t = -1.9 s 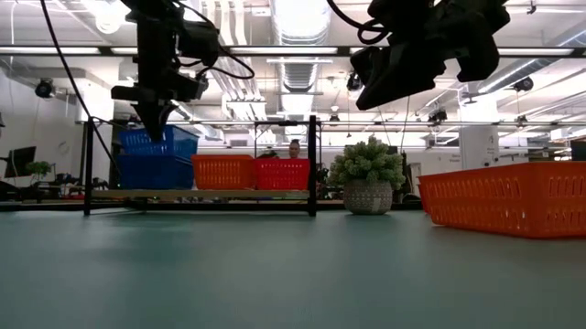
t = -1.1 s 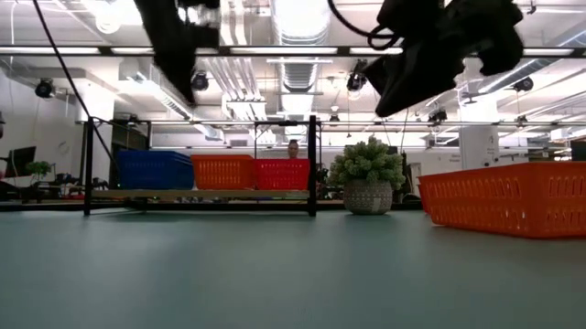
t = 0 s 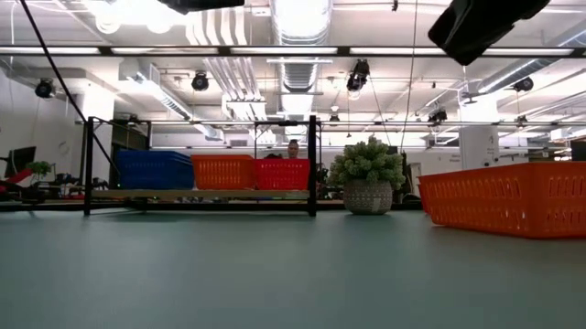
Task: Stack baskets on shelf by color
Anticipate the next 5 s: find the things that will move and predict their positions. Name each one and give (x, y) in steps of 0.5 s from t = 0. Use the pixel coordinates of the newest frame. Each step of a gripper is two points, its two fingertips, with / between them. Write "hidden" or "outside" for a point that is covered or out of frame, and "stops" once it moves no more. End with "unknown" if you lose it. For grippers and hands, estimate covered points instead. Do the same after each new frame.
red plastic basket: (460, 198) (460, 198) (460, 198) (460, 198) (460, 198) (460, 198) (460, 189) (442, 146) (398, 74) (340, 25) (289, 97)
robot's left gripper: (240, 0)/outside outside (202, 11)/(201, 11) (200, 16)/(199, 17) (200, 17)/(199, 17) (201, 18)/(200, 18) (202, 18)/(201, 18) outside outside (228, 1)/outside outside
robot's right gripper: (454, 49)/(454, 49) (515, 85)/(515, 85) (451, 123)/(454, 123) (428, 177)/(431, 175) (432, 192)/(432, 190) (423, 177)/(426, 175) (430, 193)/(430, 193) (422, 131)/(422, 131) (388, 55)/(387, 55) outside (340, 46)/(339, 46)

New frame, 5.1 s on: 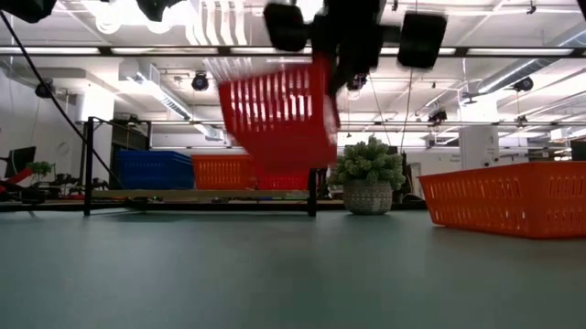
red plastic basket: (279, 117) (272, 164) (283, 199) (283, 199) (283, 199) (283, 199) (283, 199) (282, 200) (280, 200) (282, 187) (274, 128)
robot's left gripper: outside outside outside outside (250, 116)/(247, 112) (278, 135)/(276, 132) (293, 135)/(293, 134) (284, 159)/(283, 161) (284, 140)/(278, 134) (273, 179)/(268, 181) (249, 68)/(249, 68)
robot's right gripper: (328, 93)/(327, 93) (327, 153)/(325, 153) (348, 134)/(325, 130) (409, 54)/(396, 56) (389, 26)/(387, 26) (390, 9)/(388, 8) (378, 38)/(377, 37) (381, 41)/(380, 40) (386, 46)/(385, 46) (391, 54)/(389, 54) (396, 62)/(394, 62)

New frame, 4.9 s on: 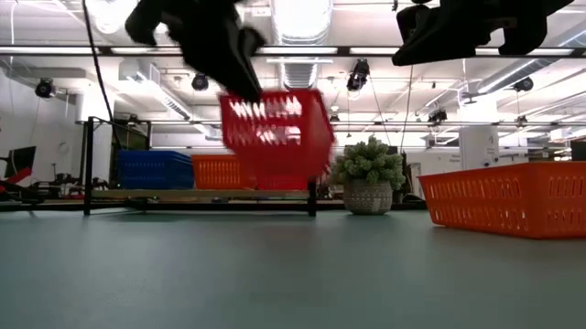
red plastic basket: (277, 136) (266, 95) (273, 140) (280, 150) (280, 170) stops
orange plastic basket: (517, 199) (517, 199) (517, 199) (517, 199) (517, 199) (517, 199) (517, 199) (517, 199) (517, 199) (517, 199) (392, 199)
robot's left gripper: (255, 97)/(255, 97) (255, 76)/(255, 76) (268, 122)/(268, 122) (274, 132)/(273, 133) (278, 103)/(277, 105) (290, 36)/(288, 32) outside outside outside outside outside
robot's right gripper: (396, 62)/(394, 62) (395, 60)/(393, 60) (395, 60)/(393, 60) (394, 59)/(392, 59) (394, 59)/(392, 59) (390, 51)/(388, 51) outside (543, 147)/(539, 147) (488, 173)/(485, 173) (479, 182)/(476, 182) (341, 171)/(339, 170)

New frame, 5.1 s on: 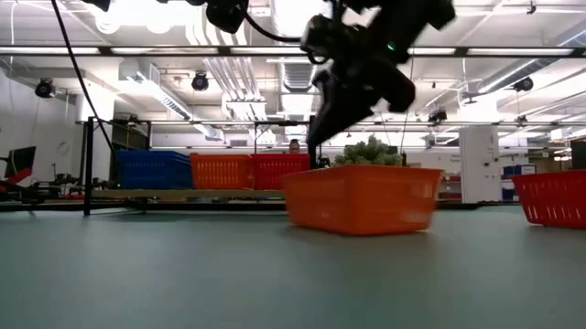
orange plastic basket: (361, 198) (351, 198) (334, 198) (316, 199) (301, 199) (301, 199) (302, 199) (295, 180) (253, 110) (233, 115) (229, 124)
robot's left gripper: outside (276, 43)/(276, 38) (321, 134)/(324, 132) (251, 175)/(253, 176) (303, 94)/(305, 91) (319, 136)/(325, 131) (328, 180)/(341, 173) (317, 170)/(317, 170) (249, 69)/(249, 69) (234, 92)/(234, 92) (228, 116)/(228, 116)
robot's right gripper: (313, 148)/(312, 148) (354, 105)/(353, 105) (392, 64)/(390, 64) (408, 55)/(406, 55) (408, 56)/(406, 56) (408, 57)/(406, 57) (408, 59)/(406, 59) stops

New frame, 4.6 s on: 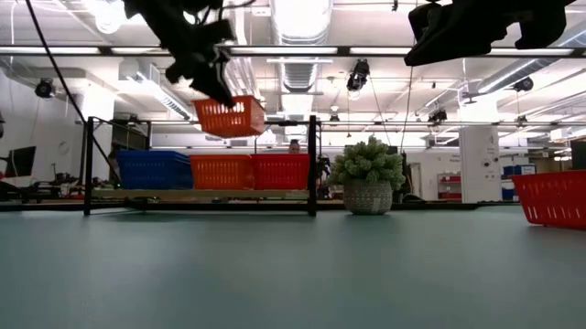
orange plastic basket: (229, 116) (229, 126) (230, 136) (229, 144) (223, 142) (223, 149) stops
robot's left gripper: (231, 103)/(231, 103) (228, 119)/(228, 119) (230, 133)/(230, 133) (229, 134)/(229, 134) (223, 132)/(222, 132) (218, 130)/(217, 131) (234, 99)/(234, 100) (259, 107)/(259, 107) (259, 111)/(259, 111) (240, 108)/(240, 108) (209, 125)/(208, 127)

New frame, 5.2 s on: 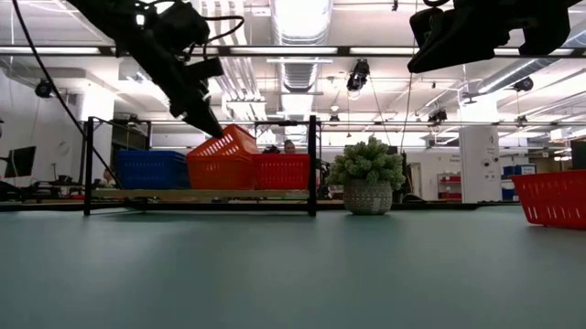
orange plastic basket: (223, 149) (221, 149) (223, 128) (214, 148) (211, 160) (211, 165) stops
robot's left gripper: (219, 131)/(219, 134) (224, 133)/(224, 133) (226, 109)/(226, 109) (217, 127)/(217, 127) (225, 140)/(225, 141) (214, 132)/(213, 133) (176, 117)/(173, 118) (169, 141)/(166, 142) (156, 143)/(153, 144) (170, 147)/(170, 147) (157, 156)/(157, 156)
robot's right gripper: (412, 69)/(410, 69) (408, 63)/(407, 63) (404, 56)/(403, 57) (403, 55)/(402, 55) (404, 56)/(402, 56) (405, 57)/(403, 57) (414, 74)/(412, 74) (397, 98)/(396, 98) (399, 96)/(398, 96) (403, 100)/(402, 100) (404, 101)/(402, 101)

